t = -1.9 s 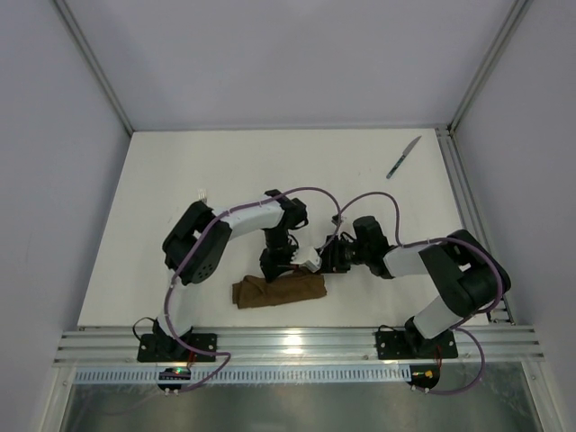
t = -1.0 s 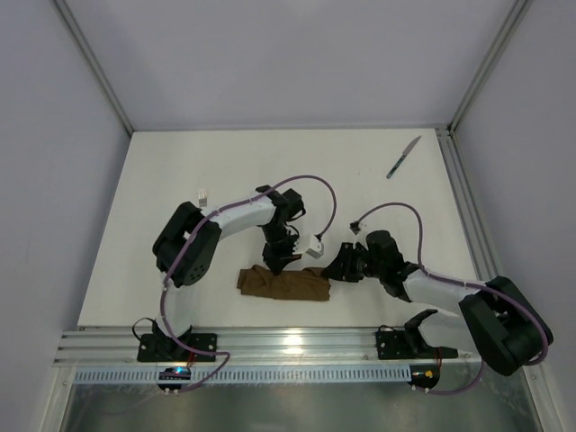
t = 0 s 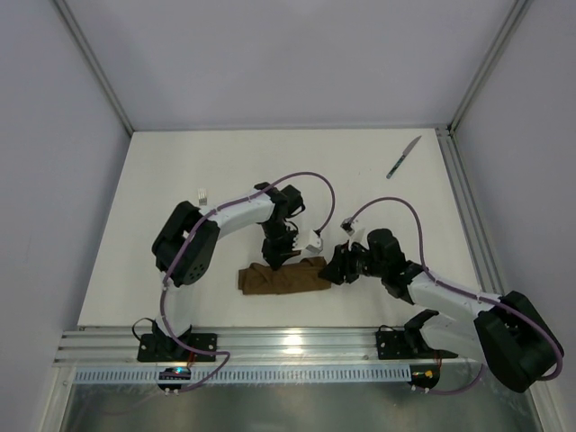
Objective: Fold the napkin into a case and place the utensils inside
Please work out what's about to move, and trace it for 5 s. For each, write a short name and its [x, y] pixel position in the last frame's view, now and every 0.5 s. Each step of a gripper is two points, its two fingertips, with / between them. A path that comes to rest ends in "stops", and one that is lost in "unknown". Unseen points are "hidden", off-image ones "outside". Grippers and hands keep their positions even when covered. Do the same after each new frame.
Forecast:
brown cloth napkin: [284, 277] [282, 275] [279, 274] [274, 275] [269, 271] stops
robot's left gripper: [276, 269]/[276, 269] [282, 245]/[284, 257] [240, 260]/[247, 267] [238, 270]/[243, 273] [238, 257]/[244, 263] [265, 241]/[267, 255] [289, 254]/[292, 270] [295, 263]/[296, 278] [293, 274]/[293, 277] stops
robot's right gripper: [319, 274]/[326, 270] [321, 273]/[321, 273] [313, 271]/[314, 271] [308, 273]/[308, 273] [302, 274]/[302, 274] [298, 271]/[298, 271] [297, 273]/[297, 273] [297, 275]/[297, 274] [297, 276]/[298, 276] [299, 270]/[309, 264] [309, 265]/[318, 264]

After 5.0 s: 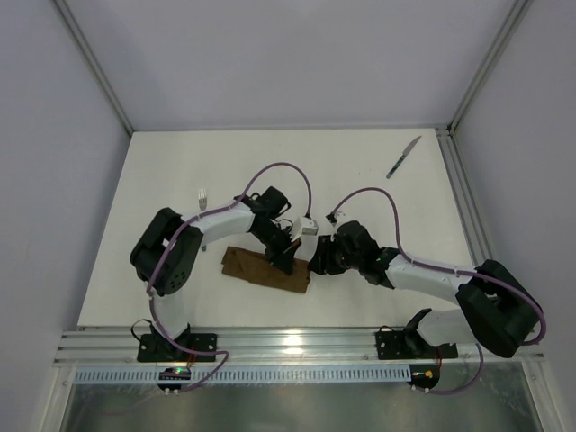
brown cloth napkin: [266, 269] [265, 269] [263, 270] [262, 269] [263, 269] [261, 268] [260, 268] [258, 267] [256, 266] stops
robot's left gripper: [291, 273]/[291, 273] [290, 274]/[290, 274] [284, 274]/[284, 274] [274, 284]/[274, 284] [278, 281]/[278, 281] [279, 279]/[279, 279] [280, 277]/[280, 277] [280, 270]/[284, 274] [280, 271]/[282, 272] [279, 273]/[279, 273] [276, 272]/[276, 272]
robot's right gripper: [308, 266]/[318, 265] [304, 269]/[308, 269] [305, 270]/[305, 270] [305, 269]/[305, 269] [308, 262]/[319, 259] [294, 273]/[304, 266] [290, 274]/[291, 274] [286, 272]/[287, 272] [283, 269]/[284, 269] [289, 264]/[293, 262] [290, 259]/[293, 257]

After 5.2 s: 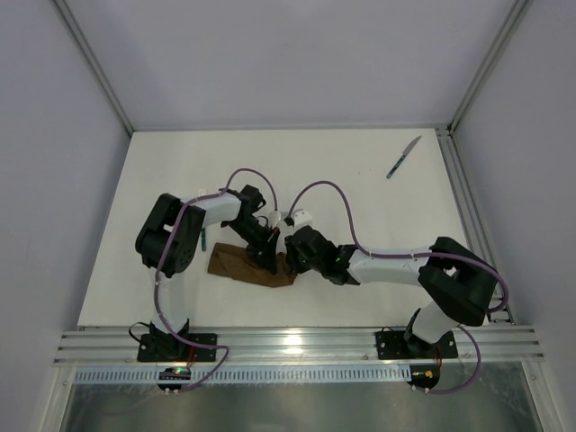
brown cloth napkin: [252, 265] [251, 262] [251, 260] [251, 259] [252, 259] [253, 259] [254, 258] [255, 256] [256, 255] [257, 254] [262, 252]
robot's left gripper: [276, 272]/[276, 272] [275, 270]/[275, 270] [273, 267]/[273, 267] [274, 267]/[274, 267] [279, 264]/[279, 264] [281, 265]/[281, 265] [283, 262]/[283, 262] [284, 259]/[286, 259] [276, 257]/[279, 259] [278, 258]/[278, 258] [283, 257]/[283, 257]

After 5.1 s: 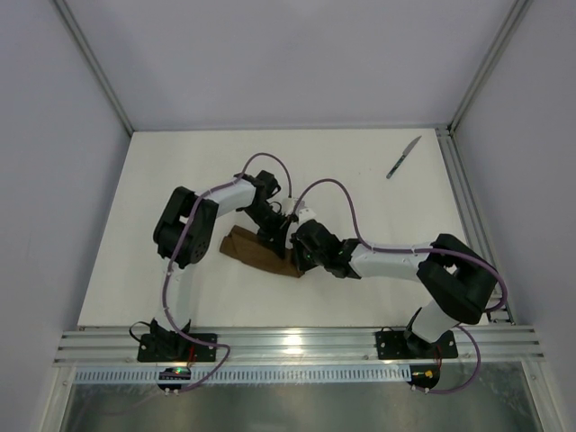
brown cloth napkin: [263, 252] [264, 253] [266, 253] [268, 252] [268, 251] [267, 251] [267, 251] [273, 247] [278, 242] [281, 239] [284, 239]
robot's left gripper: [284, 258]/[284, 258] [286, 258]/[286, 258] [288, 259]/[288, 259] [290, 257]/[290, 257] [288, 248]/[290, 249] [267, 231]/[269, 232] [259, 255]/[261, 257] [264, 250]/[266, 252] [268, 241]/[270, 243] [271, 236]/[273, 238] [276, 234]/[279, 236]
robot's right gripper: [293, 259]/[293, 259] [295, 261]/[295, 261] [298, 265]/[306, 262] [295, 261]/[309, 256] [302, 258]/[305, 257] [302, 257]/[305, 257] [297, 258]/[304, 257] [292, 247]/[313, 238] [286, 237]/[302, 229] [282, 234]/[293, 230] [284, 234]/[291, 233]

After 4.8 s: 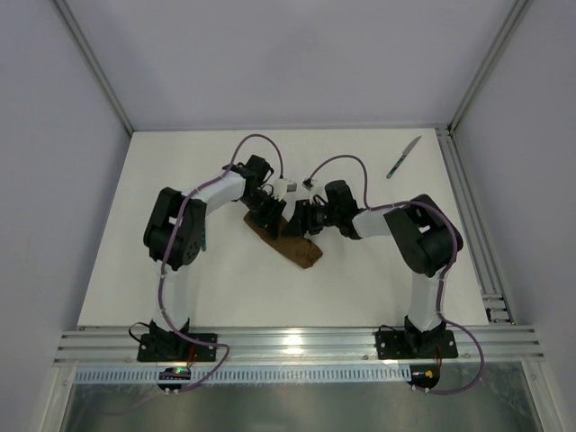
brown cloth napkin: [283, 239] [287, 238] [301, 235] [330, 233] [373, 225] [384, 226] [373, 228] [345, 230] [333, 231] [330, 232] [328, 232]
robot's left gripper: [274, 236]/[277, 237] [278, 233]/[281, 235] [275, 223]/[277, 225] [247, 201]/[250, 203] [239, 198]/[242, 199] [233, 196]/[237, 198] [231, 195]/[234, 197] [231, 195]/[235, 197] [232, 195]/[236, 197] [233, 195]/[237, 197] [236, 199]/[240, 200]
robot's right gripper: [282, 234]/[292, 232] [288, 235]/[290, 235] [298, 235]/[300, 235] [332, 232]/[333, 232] [376, 222]/[377, 222] [415, 220]/[417, 219] [361, 231]/[362, 229] [336, 234]/[337, 233] [318, 239]/[323, 226] [289, 246]/[293, 242] [323, 251]/[323, 251]

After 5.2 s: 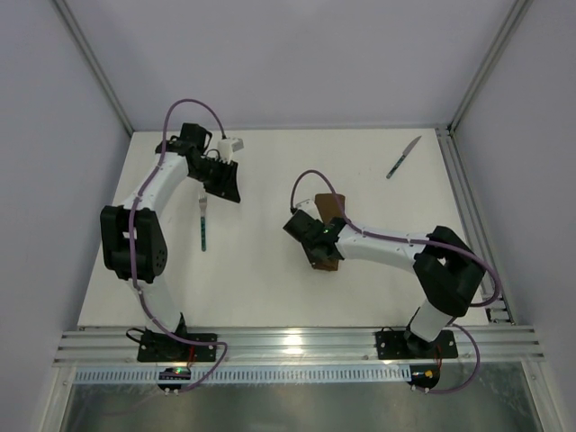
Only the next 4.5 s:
robot's left gripper: [237, 199]/[240, 201] [238, 201]/[241, 202] [264, 213]/[267, 215] [308, 250]/[310, 252] [305, 267]/[307, 269] [307, 262]/[310, 264] [306, 249]/[309, 252] [205, 162]/[225, 171] [186, 214]/[207, 218] [200, 224]/[209, 225]
robot's right gripper: [319, 253]/[319, 253] [308, 250]/[308, 250] [312, 228]/[313, 228] [321, 260]/[321, 260] [322, 263]/[322, 263] [333, 234]/[333, 234] [339, 237]/[339, 237] [366, 165]/[388, 169] [363, 202]/[383, 206] [364, 207]/[384, 211]

